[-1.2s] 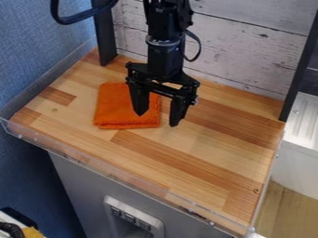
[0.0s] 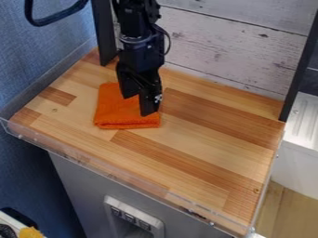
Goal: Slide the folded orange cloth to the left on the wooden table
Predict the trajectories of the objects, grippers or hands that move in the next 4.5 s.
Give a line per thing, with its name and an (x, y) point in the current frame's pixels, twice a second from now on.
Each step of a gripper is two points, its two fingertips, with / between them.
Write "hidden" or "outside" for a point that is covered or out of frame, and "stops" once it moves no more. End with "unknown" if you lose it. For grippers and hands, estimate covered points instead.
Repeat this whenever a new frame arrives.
folded orange cloth: (128, 106) (128, 106) (127, 106) (126, 105) (113, 101) (100, 98) (93, 97) stops
black robot gripper: (127, 98)/(145, 116) (129, 101)/(136, 114) (129, 106)/(131, 117) (128, 112)/(129, 118) (114, 110)/(117, 113) (102, 106)/(105, 107) (90, 93)/(101, 96) (74, 74)/(95, 80) (56, 59)/(85, 67) (51, 60)/(80, 69)

